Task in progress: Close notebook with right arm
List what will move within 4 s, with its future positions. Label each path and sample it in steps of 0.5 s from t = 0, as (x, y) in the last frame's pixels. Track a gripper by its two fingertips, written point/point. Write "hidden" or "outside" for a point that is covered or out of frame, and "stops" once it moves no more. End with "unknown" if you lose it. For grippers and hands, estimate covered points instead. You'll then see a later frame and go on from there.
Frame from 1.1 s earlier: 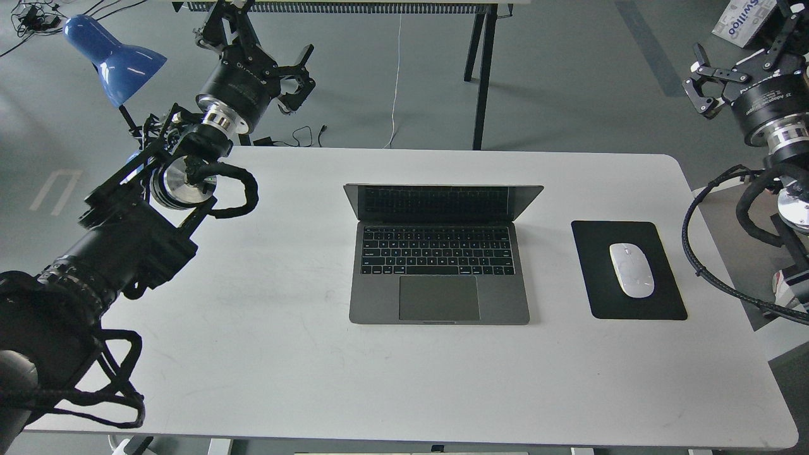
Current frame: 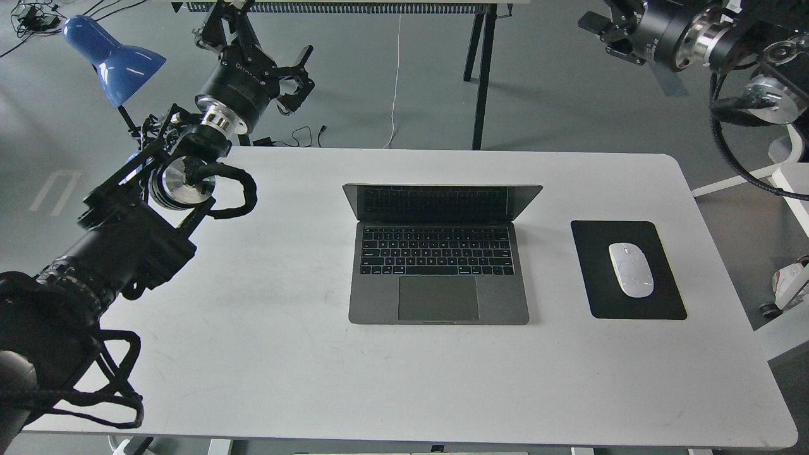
gray laptop: (440, 254) (440, 254) (440, 261) (440, 268) stops
robot's right gripper: outside/(568, 27) (406, 133)/(443, 152) (409, 167)/(444, 187) (407, 221)/(437, 245) (419, 266)/(447, 292) (422, 272)/(450, 297) (451, 167)/(469, 202) outside/(605, 17) (793, 13)/(714, 54)

